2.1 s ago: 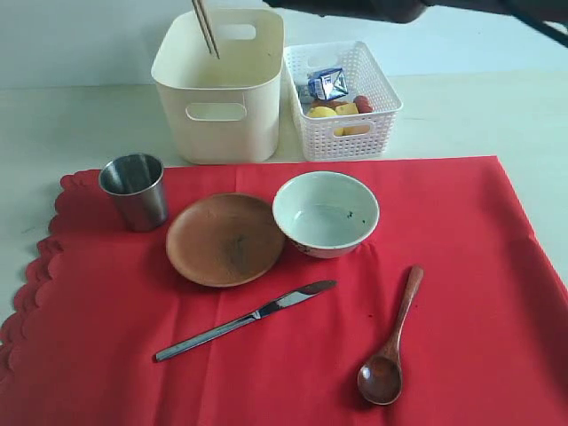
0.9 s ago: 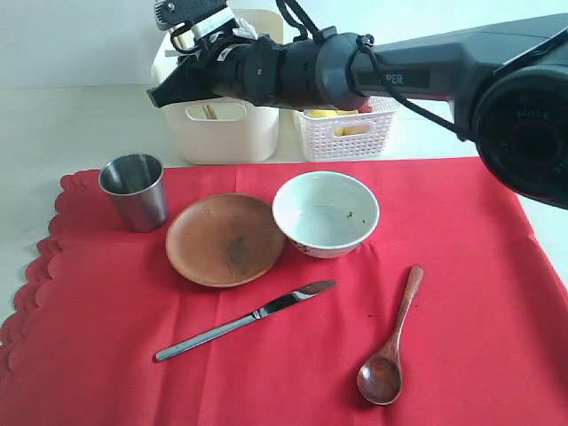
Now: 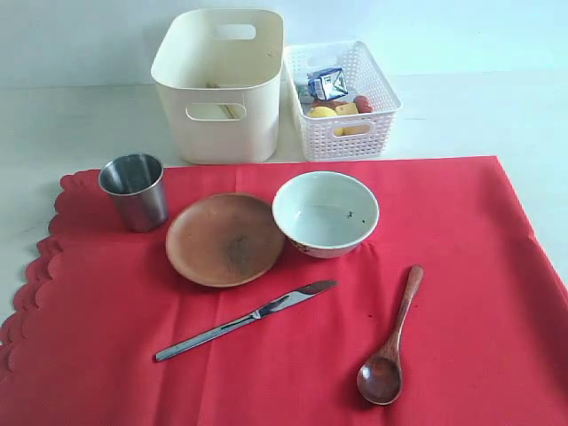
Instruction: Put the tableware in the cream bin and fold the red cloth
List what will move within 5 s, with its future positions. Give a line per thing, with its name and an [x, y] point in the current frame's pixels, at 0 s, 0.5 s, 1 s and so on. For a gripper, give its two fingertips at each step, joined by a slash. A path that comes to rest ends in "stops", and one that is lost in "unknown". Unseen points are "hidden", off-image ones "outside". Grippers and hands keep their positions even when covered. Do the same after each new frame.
white ceramic bowl: [326, 214] [326, 214] [326, 214] [326, 214] [326, 214] [326, 214] [326, 214] [326, 210] [326, 180] [310, 102] [249, 39]
robot's right gripper: outside outside [300, 4]/outside [357, 108]/[398, 85] [354, 152]/[391, 133] [348, 192]/[381, 180] [343, 213]/[375, 201] [352, 211]/[358, 209] [352, 172]/[355, 171] [350, 84]/[354, 83] outside

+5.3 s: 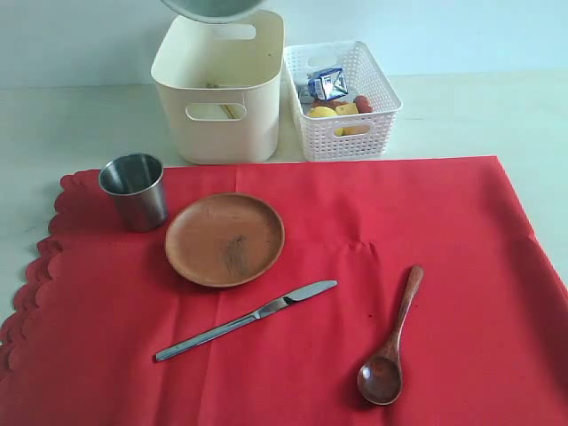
white ceramic bowl: [213, 2] [206, 17] [216, 37] [218, 60] [225, 77] [234, 85] stops
robot's right gripper: outside outside [250, 10]/[254, 8] [254, 49]/[257, 47] [248, 66]/[255, 62] [249, 48]/[278, 33] [207, 2]/outside [165, 27]/[202, 19] [132, 70]/[169, 56] [133, 86]/[170, 72] [135, 144]/[169, 132]

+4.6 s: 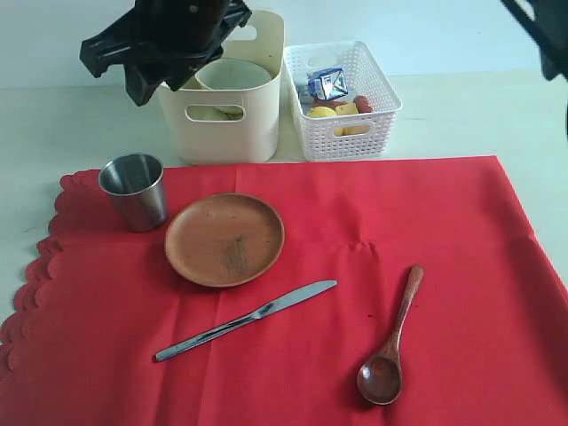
steel cup: [134, 192] [134, 192] [134, 192] [136, 197] [117, 125] [150, 84] [197, 55] [244, 26] [246, 40] [237, 65] [228, 86]
robot's right gripper: [132, 97]/[169, 83] [134, 150]/[168, 137] [139, 174]/[170, 162] [156, 178]/[159, 177] [135, 109]/[139, 107] outside outside outside [263, 22]/[266, 21] [254, 59]/[257, 58] [241, 67]/[268, 62]

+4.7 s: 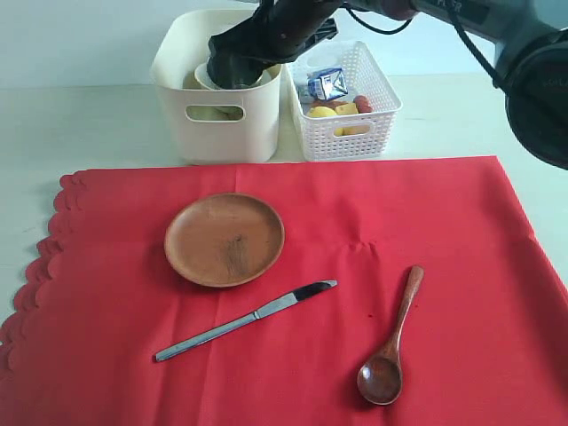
steel cup: [233, 75] [225, 93] [216, 110] stops
robot's right gripper: [251, 65]/[259, 64] [241, 66]/[269, 61] [247, 34]/[277, 28] [265, 35]/[297, 28] [275, 38]/[307, 30] [281, 9]/[316, 2] [328, 67]/[364, 56] [401, 136]/[438, 118] [414, 204]/[446, 181] [437, 273]/[444, 233] [426, 274]/[409, 233]

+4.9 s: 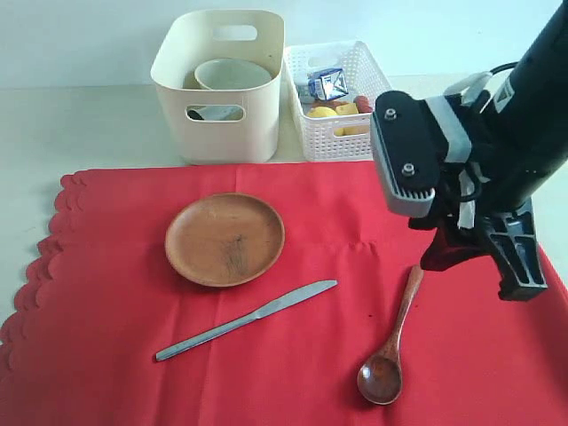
wooden spoon: [392, 341] [392, 341] [392, 341] [392, 341] [392, 341] [378, 325] [308, 225] [279, 93] [283, 31] [257, 14] [233, 14]
robot's right gripper: [428, 269]/[416, 226] [408, 283]/[383, 249] [413, 303]/[383, 274] [417, 325]/[386, 296] [413, 328]/[383, 299] [402, 325]/[393, 315] [335, 248]/[332, 235] [263, 96]/[271, 87] [285, 28]/[297, 23] [240, 13]/[250, 9] outside

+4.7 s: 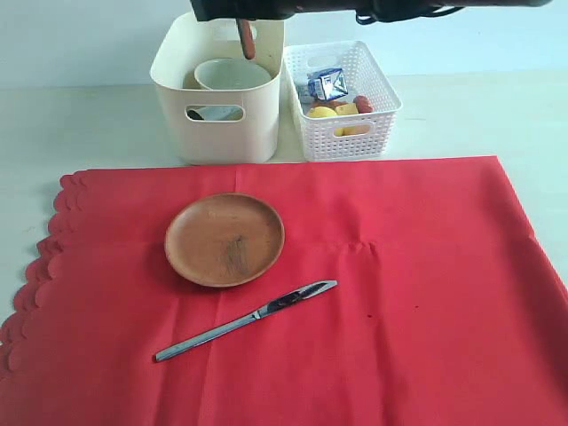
wooden spoon: [236, 7] [231, 18] [225, 30] [220, 41] [224, 63] [228, 86] [230, 95] stops
robot's right gripper: outside outside [217, 33]/[226, 29] [221, 64]/[232, 59] [207, 68]/[231, 58] [170, 36]/[197, 29] [169, 72]/[197, 65] [195, 139]/[221, 131] [237, 187]/[261, 174] [265, 192]/[283, 178] [284, 203]/[303, 194]

